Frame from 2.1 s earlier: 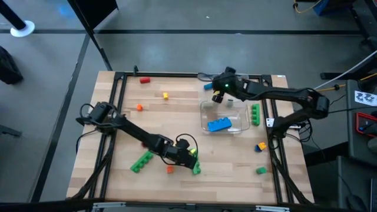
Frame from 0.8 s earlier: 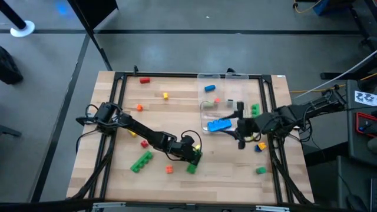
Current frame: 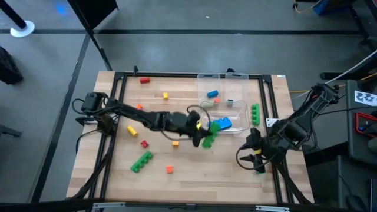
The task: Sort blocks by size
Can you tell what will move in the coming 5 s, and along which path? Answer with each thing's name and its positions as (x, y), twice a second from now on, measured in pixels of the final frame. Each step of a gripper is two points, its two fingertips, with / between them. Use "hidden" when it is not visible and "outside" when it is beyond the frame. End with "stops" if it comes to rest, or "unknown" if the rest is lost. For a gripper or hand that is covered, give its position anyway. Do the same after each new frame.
long green block: (211, 135) (209, 105) (211, 112) (211, 118) stops
green cylinder: (261, 170) hidden hidden hidden hidden hidden hidden hidden hidden (222, 148) (213, 118)
robot's left gripper: (212, 133)/(212, 133) (210, 106)/(210, 106) (209, 107)/(210, 109) (209, 107)/(210, 111) (209, 108)/(210, 112) (209, 109)/(210, 113) (209, 109)/(210, 113) (209, 109)/(210, 113) (209, 109)/(210, 113) (198, 104)/(198, 107) (168, 109)/(170, 112)
robot's right gripper: (240, 159)/(240, 150) (249, 173)/(250, 165) (254, 176)/(257, 168) (261, 173)/(264, 164) (263, 175)/(265, 166) (262, 174)/(263, 165) (261, 173)/(262, 164) (261, 173)/(262, 164) (259, 174)/(260, 168) (236, 165)/(237, 159) (210, 120)/(211, 114)

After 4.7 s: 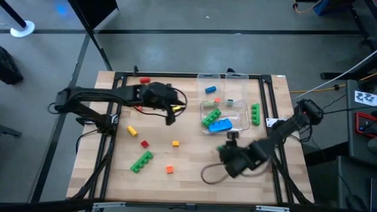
green cylinder: (222, 148) (207, 98) hidden hidden hidden hidden (201, 86) hidden hidden (201, 85) (201, 85)
small yellow block: (176, 144) (176, 144) (176, 144) (176, 144) (176, 144) (176, 144) (176, 144) hidden hidden hidden (185, 139)
robot's left gripper: (184, 105)/(185, 108) (164, 113)/(165, 116) (174, 123)/(175, 126) (179, 144)/(179, 147) (181, 140)/(180, 143) (175, 140)/(175, 144) (176, 141)/(176, 145) (176, 142)/(176, 148) (177, 140)/(177, 148) (177, 141)/(177, 145) (186, 141)/(186, 145)
robot's right gripper: (222, 152)/(222, 146) (209, 101)/(210, 96) (208, 88)/(209, 82) (207, 90)/(208, 85) (208, 86)/(211, 78) (206, 83)/(208, 73) (204, 89)/(206, 79) (202, 96)/(202, 86) (209, 100)/(209, 89) (228, 108)/(230, 97) (240, 122)/(244, 111)

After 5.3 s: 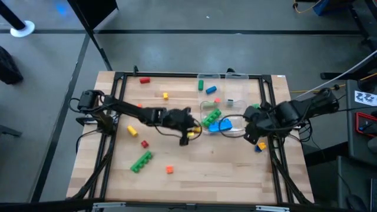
small yellow block: (197, 130) (212, 94) (233, 91) stops
small yellow-orange block: (262, 145) hidden hidden hidden hidden hidden hidden hidden (267, 171) stops
robot's left gripper: (201, 127)/(200, 131) (213, 94)/(214, 97) (233, 90)/(234, 93) (232, 90)/(234, 94) (234, 85)/(237, 91) (234, 87)/(236, 93) (234, 92)/(235, 99) (233, 92)/(235, 99) (233, 92)/(235, 99) (232, 88)/(234, 95) (214, 82)/(214, 90)
robot's right gripper: (245, 128)/(251, 118) (250, 138)/(258, 130) (253, 142)/(260, 134) (252, 143)/(260, 135) (254, 149)/(262, 142) (257, 148)/(266, 143) (257, 148)/(266, 143) (257, 150)/(265, 145) (258, 150)/(262, 148) (255, 151)/(259, 149) (238, 146)/(242, 143)

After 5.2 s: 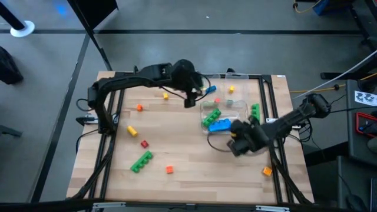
small orange block: (170, 170) (170, 170) (170, 170) (170, 170) (170, 170) hidden hidden hidden hidden hidden (213, 114)
robot's left gripper: (201, 87)/(202, 95) (179, 112)/(178, 120) (173, 135)/(172, 143) (174, 149)/(173, 157) (173, 165)/(173, 173) (170, 165)/(171, 172) (172, 164)/(173, 171) (171, 165)/(172, 173) (171, 165)/(172, 172) (186, 159)/(186, 163) (214, 112)/(215, 117)
robot's right gripper: (233, 131)/(237, 127) (232, 94)/(236, 90) (229, 86)/(234, 82) (229, 86)/(236, 79) (229, 87)/(236, 80) (229, 87)/(236, 80) (229, 88)/(236, 80) (229, 88)/(236, 80) (232, 90)/(239, 83) (239, 95)/(245, 87) (239, 108)/(242, 100)

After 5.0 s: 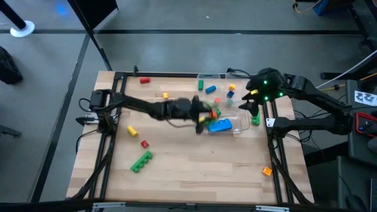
small orange block: (213, 114) (216, 84) (220, 87) (225, 91) (228, 94) stops
robot's left gripper: (214, 112)/(215, 117) (216, 83)/(218, 87) (231, 83)/(233, 87) (232, 86)/(235, 91) (232, 83)/(236, 90) (201, 90)/(204, 98) (159, 121)/(161, 130) (147, 139)/(143, 147) (148, 143)/(143, 150) (145, 141)/(140, 148) (145, 143)/(143, 147)
robot's right gripper: (239, 108)/(242, 100) (233, 110)/(236, 102) (230, 109)/(232, 101) (230, 109)/(233, 101) (234, 108)/(237, 100) stops

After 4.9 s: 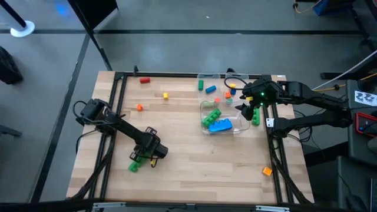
robot's left gripper: (144, 143)/(142, 147) (155, 141)/(154, 145) (190, 128)/(189, 133) (221, 97)/(222, 103) (232, 86)/(234, 90) (233, 86)/(236, 92) (233, 82)/(236, 88) (233, 82)/(236, 89) (234, 84)/(236, 91) stops
robot's right gripper: (236, 107)/(240, 98) (235, 107)/(240, 98) (235, 107)/(240, 98) (237, 108)/(242, 99) (240, 104)/(246, 96) (248, 117)/(254, 109) (250, 137)/(255, 129) (258, 165)/(264, 155) (261, 176)/(266, 166) (262, 174)/(267, 164) (264, 176)/(268, 166)

